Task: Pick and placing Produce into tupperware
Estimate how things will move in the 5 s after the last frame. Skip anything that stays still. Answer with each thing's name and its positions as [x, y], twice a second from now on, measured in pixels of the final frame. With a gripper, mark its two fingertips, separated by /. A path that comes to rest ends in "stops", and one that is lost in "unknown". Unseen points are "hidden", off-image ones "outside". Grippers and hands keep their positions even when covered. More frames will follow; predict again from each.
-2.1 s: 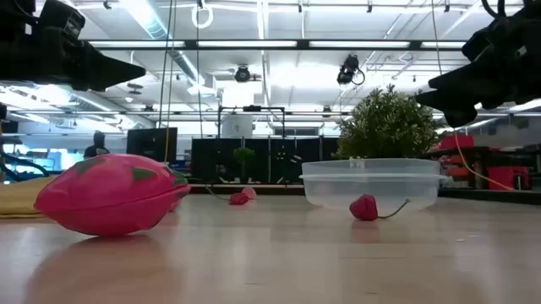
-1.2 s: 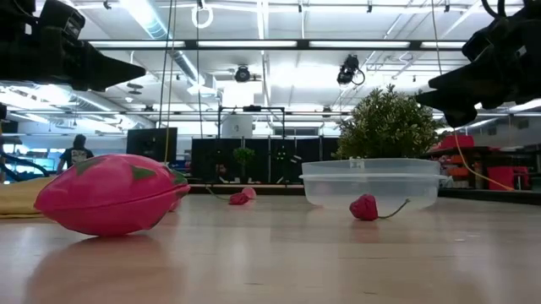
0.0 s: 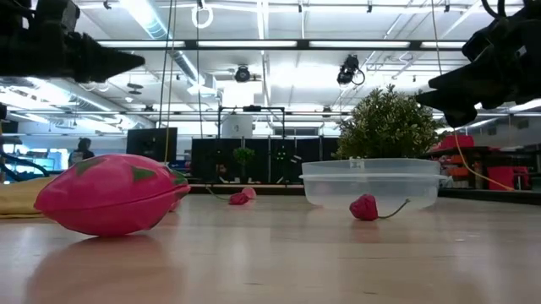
robot's left gripper: [145, 61]/[144, 60] [132, 9]/[131, 7] [135, 19]/[135, 19] [144, 48]/[143, 43] [146, 57]/[142, 40] [145, 75]/[146, 56] [140, 49]/[141, 34] [152, 23]/[159, 12] [154, 85]/[160, 84] [171, 134]/[158, 139] [172, 163]/[147, 168]
robot's right gripper: [429, 86]/[416, 101] [429, 86]/[416, 101] [429, 86]/[416, 101] [429, 86]/[416, 101] [427, 59]/[413, 72] [422, 44]/[411, 57] [407, 68]/[404, 76] [391, 94]/[391, 99] [391, 96]/[389, 105] [395, 100]/[390, 109] [398, 109]/[393, 118]

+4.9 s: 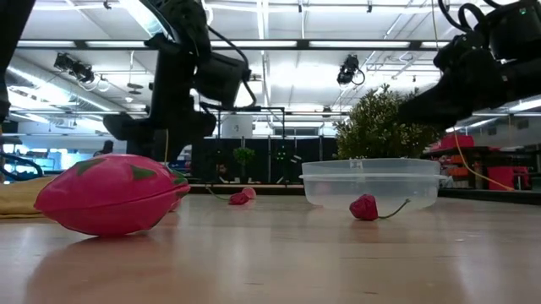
green toy pepper: hidden hidden hidden hidden hidden hidden [292, 97] [350, 96] [366, 182] [368, 187] [368, 187]
robot's left gripper: [170, 162]/[147, 167] [185, 167]/[160, 174] [182, 186]/[155, 191] [186, 186]/[159, 191] [191, 182]/[170, 189] [222, 154]/[202, 164] [297, 88]/[299, 101] [341, 112]/[353, 110] [354, 171]/[368, 179] [312, 107]/[319, 117] [231, 71]/[237, 82]
robot's right gripper: [398, 109]/[393, 118] [400, 114]/[395, 123] [400, 116]/[395, 125] [401, 117]/[396, 126] [401, 117]/[396, 126] [401, 117]/[396, 126] [401, 117]/[396, 126] [401, 118]/[396, 127] [402, 119]/[397, 128] stops

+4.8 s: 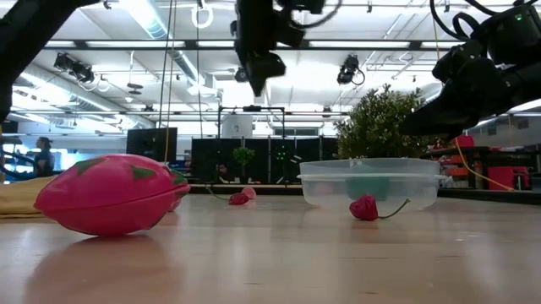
small pink fruit: [249, 193] [249, 193] [249, 193] [249, 193] [249, 193] [249, 193] [255, 188] [299, 154] [322, 142] [321, 182] [321, 192]
robot's left gripper: [250, 80]/[255, 92] [185, 80]/[194, 90] [206, 142]/[216, 140] [240, 170]/[250, 168] [242, 188]/[252, 187] [244, 191]/[255, 190] [248, 191]/[250, 190] [303, 138]/[303, 138] [320, 139]/[321, 139] [317, 140]/[325, 137] [321, 133]/[329, 130]
robot's right gripper: [403, 122]/[398, 131] [404, 124]/[399, 134] [403, 124]/[400, 137] [404, 126]/[401, 138] [405, 127]/[401, 139] [405, 128]/[402, 140] [406, 130]/[403, 141] [406, 130]/[403, 141] [406, 131]/[403, 142] [407, 134]/[403, 143] [428, 103]/[417, 123]

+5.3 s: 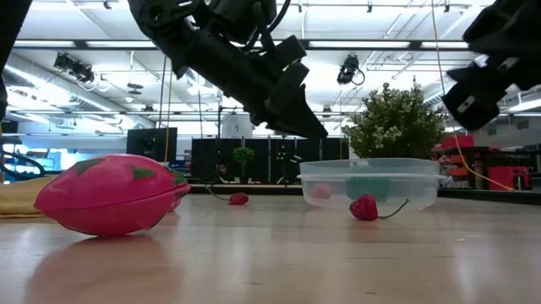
small pink fruit: hidden hidden hidden hidden hidden hidden hidden hidden [487, 178] [374, 120] [379, 159]
robot's left gripper: [319, 136]/[326, 135] [316, 139]/[321, 141] [327, 118]/[333, 120] [328, 117]/[333, 120] [326, 120]/[332, 122] [325, 122]/[331, 123] [326, 122]/[331, 123] [323, 99]/[328, 99] [279, 16]/[284, 16] [256, 20]/[260, 22] [231, 59]/[234, 61]
robot's right gripper: [473, 45]/[450, 72] [489, 51]/[473, 82] outside/[539, 92] outside outside outside outside outside [466, 167]/[466, 167] [366, 122]/[368, 122] [375, 142]/[375, 142]

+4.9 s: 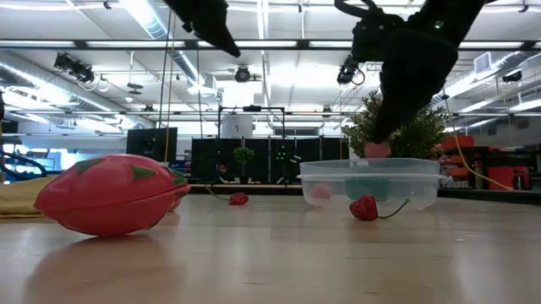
small pink fruit: [377, 149] [385, 196] stops
robot's left gripper: [237, 52]/[239, 54] [222, 68]/[225, 70] [216, 80]/[220, 80] [270, 114]/[280, 110] [295, 150]/[304, 141] [311, 124]/[320, 116] [303, 142]/[314, 135] [312, 138]/[320, 130] [289, 148]/[295, 144] [296, 146]/[292, 152] [320, 161]/[313, 167]
robot's right gripper: [374, 141]/[375, 142] [350, 127]/[349, 127] [330, 120]/[331, 120] [351, 131]/[355, 138] [420, 130]/[416, 135] [400, 86]/[398, 93] stops

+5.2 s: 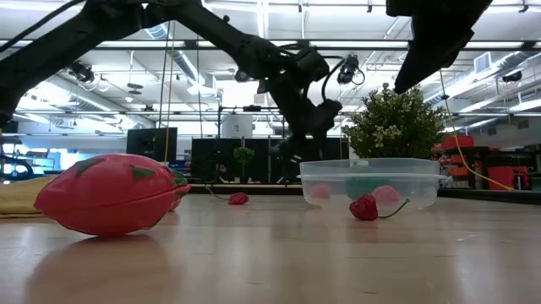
robot's left gripper: [328, 153]/[322, 159] [329, 159]/[326, 164] [313, 116]/[316, 119] [263, 35]/[266, 34] outside [233, 3]/[238, 1] [231, 24]/[236, 22] [231, 24]/[235, 23] [231, 24]/[235, 23] [230, 24]/[235, 23] [225, 28]/[230, 27]
robot's right gripper: [397, 87]/[397, 93] [397, 87]/[396, 93] [392, 87]/[393, 92] [329, 69]/[334, 79] [297, 99]/[305, 103] [295, 146]/[304, 148] [313, 171]/[322, 170] [319, 186]/[328, 185] [326, 187]/[332, 186] [316, 153]/[322, 155] [324, 160]/[332, 159]

